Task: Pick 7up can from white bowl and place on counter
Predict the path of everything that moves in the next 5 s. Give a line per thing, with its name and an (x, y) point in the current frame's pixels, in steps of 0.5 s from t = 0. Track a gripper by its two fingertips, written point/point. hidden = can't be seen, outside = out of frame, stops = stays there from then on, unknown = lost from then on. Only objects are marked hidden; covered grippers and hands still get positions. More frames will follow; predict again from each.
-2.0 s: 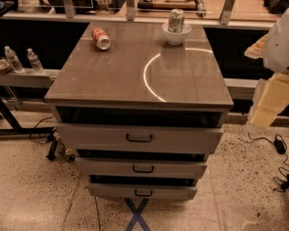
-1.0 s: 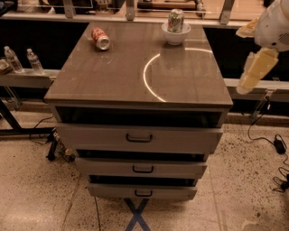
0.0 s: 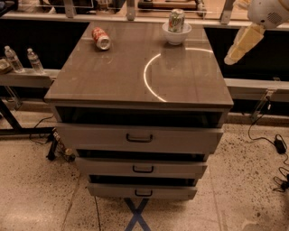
7up can: (176, 23) (176, 23) (176, 23) (176, 23) (176, 23) (176, 23) (176, 23) (176, 23) (177, 23) (173, 19) (159, 12)
robot gripper with yellow fingers: (228, 61)/(234, 4) (212, 52)/(219, 7) (196, 42)/(204, 11) (186, 36)/(193, 14) (178, 35)/(186, 14) (167, 33)/(177, 13) (159, 31)/(171, 12) (159, 27)/(171, 14) (168, 21)/(174, 16) (165, 16)/(171, 11) (152, 4)/(158, 0)

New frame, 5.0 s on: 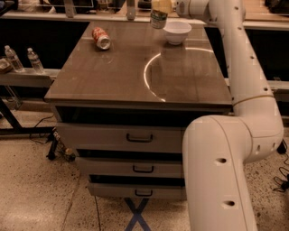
7up can: (159, 12) (152, 14) (150, 17) (157, 23) (163, 32) (162, 43) (164, 52) (167, 55) stops
robot gripper with yellow fingers: (152, 4)/(158, 0) (145, 5)/(151, 1) (143, 9)/(149, 3) (150, 17)/(156, 9) (157, 28)/(163, 19) (155, 40)/(162, 30) (158, 49)/(165, 38) (161, 54)/(168, 42) (164, 56)/(173, 39) (170, 55)/(183, 31) (185, 47)/(204, 16)

